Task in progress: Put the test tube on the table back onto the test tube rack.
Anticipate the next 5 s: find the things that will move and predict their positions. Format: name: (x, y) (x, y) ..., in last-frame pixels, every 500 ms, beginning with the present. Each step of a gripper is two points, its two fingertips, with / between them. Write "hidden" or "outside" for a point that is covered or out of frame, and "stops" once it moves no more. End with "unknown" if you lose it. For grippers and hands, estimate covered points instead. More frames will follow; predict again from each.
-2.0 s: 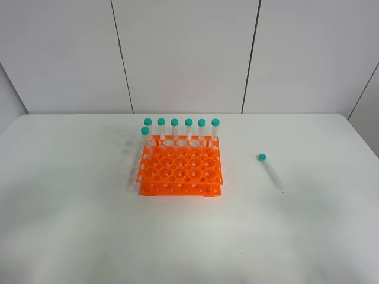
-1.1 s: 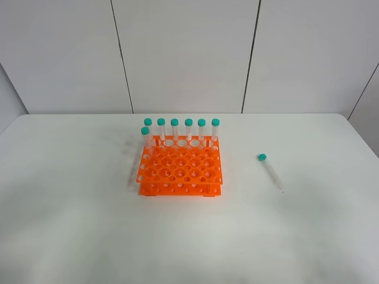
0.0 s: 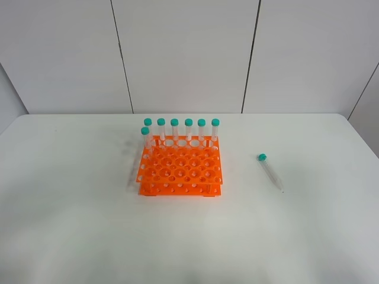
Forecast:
right gripper: outside (346, 47)/(375, 45) (263, 113)/(299, 107) (254, 152)/(288, 141) (255, 177)/(287, 168) (267, 179)/(297, 171) (264, 184)/(293, 177) (262, 184)/(291, 178) (261, 184)/(290, 177) (261, 183)/(290, 177) (261, 187)/(289, 181)

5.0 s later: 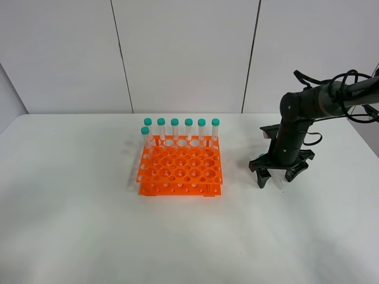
clear test tube with teal cap: (271, 171) (270, 169) (258, 125) (247, 80) (236, 35) (128, 29) (154, 74) (167, 103) (175, 133) (186, 144) (193, 146)
right gripper: (261, 188)/(289, 181) (272, 184)/(278, 181) (259, 143)/(266, 139) (247, 102)/(253, 97) (235, 62)/(240, 56) (118, 59)/(135, 50) (153, 93)/(165, 83) (162, 123)/(176, 114) (168, 153)/(182, 144) (178, 163)/(193, 153) (187, 165)/(201, 154)

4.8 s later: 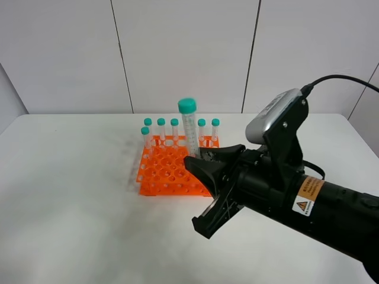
clear test tube with teal cap: (192, 140) (197, 158) (198, 162) (200, 162) stops
right gripper: (185, 159)/(199, 149) (190, 176)/(205, 166) (192, 179)/(206, 169) (194, 179)/(208, 169) stops
left gripper: outside outside outside outside outside (31, 225)/(9, 153) (103, 175)/(78, 120) (175, 149)/(146, 113) (201, 149)/(170, 118) (217, 152)/(186, 123) (225, 150)/(193, 122)

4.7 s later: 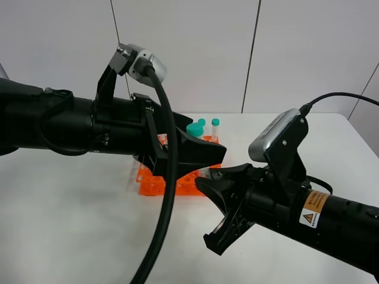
right gripper: (195, 179)/(209, 169) (196, 178)/(209, 169) (196, 178)/(210, 169) (197, 177)/(210, 168) (197, 177)/(211, 168) (197, 177)/(211, 168) (197, 176)/(211, 168) (192, 179)/(214, 161) (181, 185)/(220, 151) (181, 199)/(223, 161) (186, 232)/(223, 188)
left gripper: (224, 154)/(192, 125) (226, 147)/(194, 120) (226, 142)/(195, 117) (225, 146)/(195, 119) (220, 143)/(200, 123) (216, 140)/(205, 126) stops

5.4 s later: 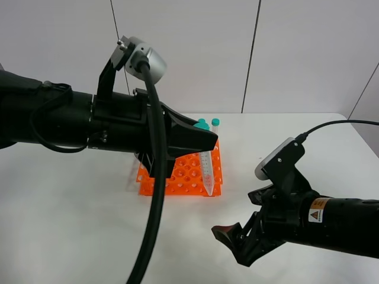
right gripper: (212, 229)/(248, 195) (247, 198)/(262, 193) (278, 179)/(288, 175) (306, 185)/(313, 175) (325, 192)/(330, 175) (320, 204)/(328, 183) (330, 203)/(338, 184) (359, 198)/(368, 180) (370, 191)/(378, 180) outside outside

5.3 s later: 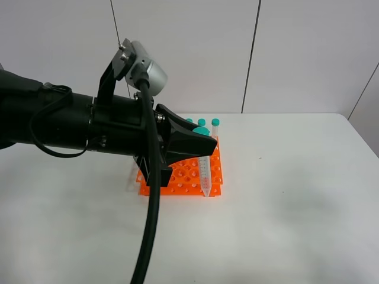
clear test tube with teal cap: (204, 161) (204, 161) (204, 161) (204, 161) (202, 159) (198, 155) (179, 135) (161, 116) (159, 115) (159, 121) (159, 121)
left gripper: (216, 146)/(206, 135) (216, 146)/(206, 135) (216, 146)/(206, 135) (216, 146)/(206, 135) (214, 145)/(205, 134) (210, 141)/(201, 131) (189, 122)/(181, 115) (170, 103)/(163, 99) (167, 101)/(160, 99) (165, 108)/(158, 106) (165, 108)/(158, 106)

